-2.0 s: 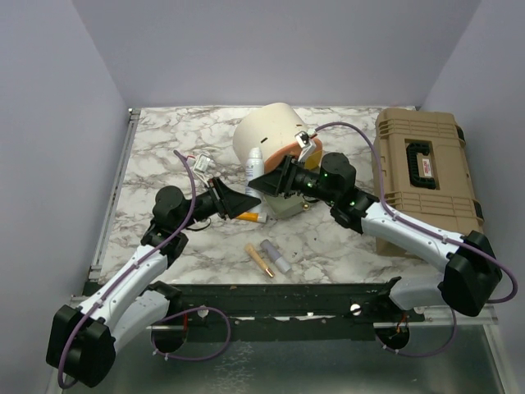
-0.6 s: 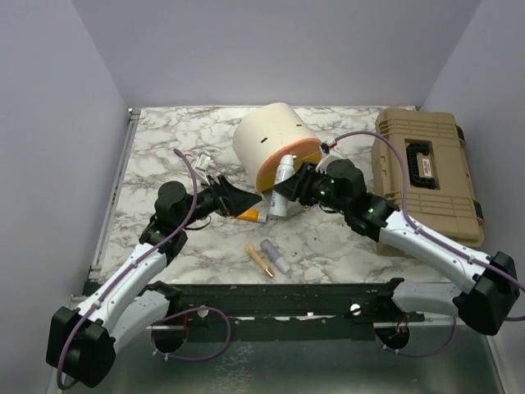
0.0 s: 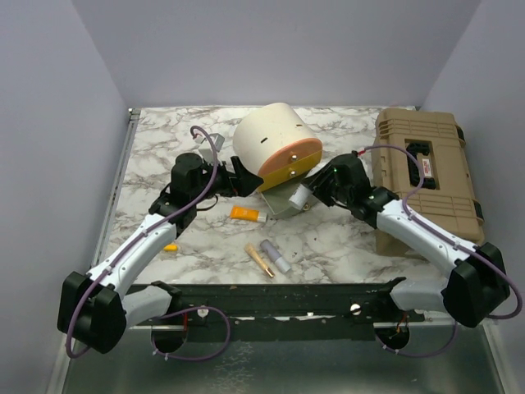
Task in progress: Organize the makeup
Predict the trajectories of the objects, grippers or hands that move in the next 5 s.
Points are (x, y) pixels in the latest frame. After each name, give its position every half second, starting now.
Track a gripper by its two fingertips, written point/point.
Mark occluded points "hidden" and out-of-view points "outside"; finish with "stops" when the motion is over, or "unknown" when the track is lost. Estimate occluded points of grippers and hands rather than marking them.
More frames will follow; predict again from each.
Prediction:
white spray bottle: (308, 188) (302, 188) (302, 188) (299, 188) (297, 188) (293, 190) stops
robot's left gripper: (244, 177)/(263, 180) (243, 170)/(263, 174) (248, 150)/(269, 156) (263, 134)/(281, 141) (267, 139)/(283, 146) stops
robot's right gripper: (304, 182)/(311, 190) (299, 182)/(306, 190) (297, 182)/(305, 190) (296, 183)/(304, 191) (295, 183)/(303, 191) (293, 179)/(304, 189) (296, 178)/(308, 184) (288, 211)/(298, 210) (275, 249)/(284, 245) (272, 251)/(281, 246) (277, 262)/(285, 257)

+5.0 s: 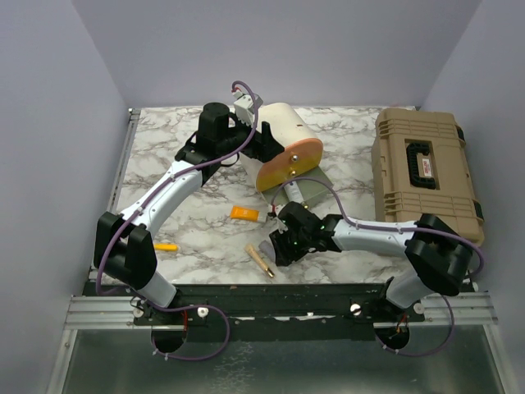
lavender cosmetic bottle: (274, 256) (275, 251) (277, 239) (282, 225) (284, 206) (289, 198) (290, 198) (288, 198) (288, 198) (289, 195) (290, 193)
robot's right gripper: (277, 262)/(285, 257) (280, 258)/(286, 254) (281, 246)/(288, 242) (282, 234)/(288, 231) (284, 214)/(292, 213) (286, 207)/(293, 208) (289, 197)/(296, 200) (283, 202)/(290, 205) (284, 201)/(291, 204) (285, 199)/(292, 202) (287, 193)/(294, 196)

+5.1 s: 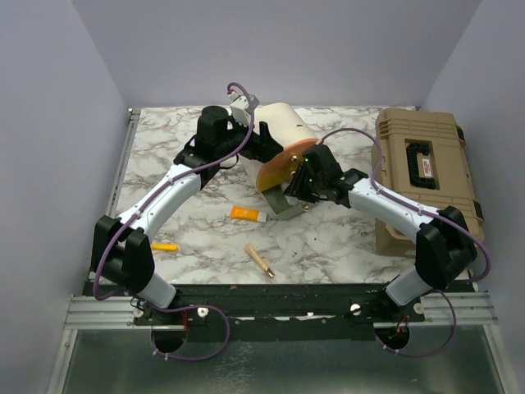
beige tube with gold cap: (260, 260) (260, 260) (260, 260) (260, 260) (260, 260) (260, 260) (260, 260) (260, 259) (261, 258) (261, 249) (269, 226)
robot's right gripper: (288, 192)/(295, 194) (287, 191)/(296, 193) (282, 187)/(290, 190) (281, 185)/(298, 190) (274, 207)/(287, 203) (258, 240)/(267, 230) (263, 264)/(272, 255) (263, 270)/(270, 263) (267, 265)/(271, 262) (267, 256)/(270, 253) (273, 235)/(276, 233)

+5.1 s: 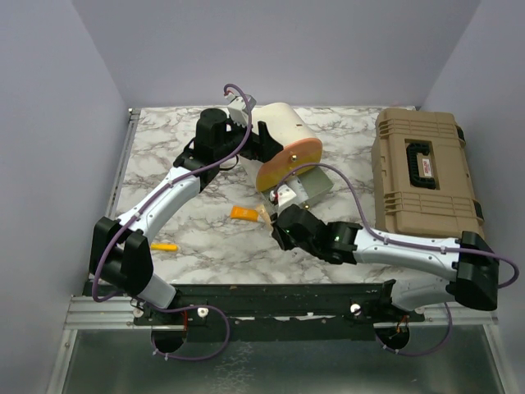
beige tube with gold cap: (270, 222) (281, 204) (282, 204) (281, 201) (283, 199) (288, 196) (285, 195) (286, 194) (279, 197) stops
robot's right gripper: (275, 232)/(278, 229) (292, 210)/(296, 209) (287, 215)/(291, 215) (282, 210)/(285, 211) (283, 210)/(286, 210) (287, 204)/(290, 205) (283, 204)/(288, 205) (279, 195)/(287, 197) (282, 202)/(292, 204) (259, 219)/(268, 210) (255, 232)/(259, 217)

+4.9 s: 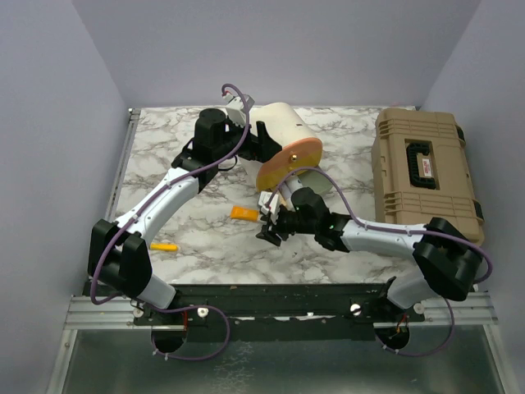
orange tube with white cap: (248, 215) (248, 215) hidden hidden (249, 230) (252, 255) (260, 264) (260, 265) (260, 264) (259, 259) (256, 245)
robot's right gripper: (257, 234)/(260, 218) (246, 228)/(248, 212) (246, 228)/(248, 213) (244, 224)/(246, 210) (247, 232)/(248, 227) (250, 264)/(252, 256) (260, 265)/(263, 254) (263, 265)/(275, 244) (265, 272)/(274, 255) (267, 266)/(271, 260) (264, 249)/(269, 243)

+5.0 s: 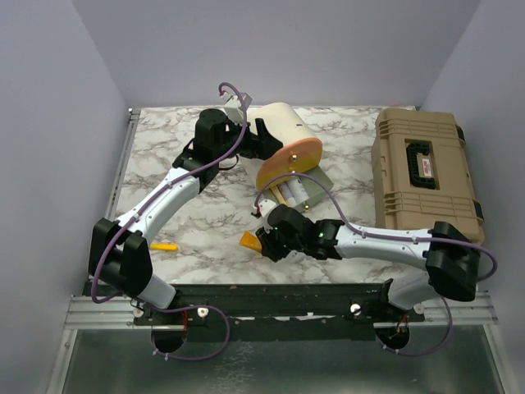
orange tube with white cap: (256, 245) (272, 212) (291, 192) (285, 194) (280, 197) (278, 198) (278, 198) (278, 197) (275, 193) stops
robot's right gripper: (264, 250)/(269, 244) (279, 219)/(287, 215) (296, 201)/(304, 198) (291, 202)/(301, 199) (289, 197)/(301, 196) (297, 203)/(311, 203) (306, 201)/(317, 204) (294, 198)/(305, 203) (290, 197)/(301, 201) (292, 196)/(303, 195) (299, 201)/(307, 198)

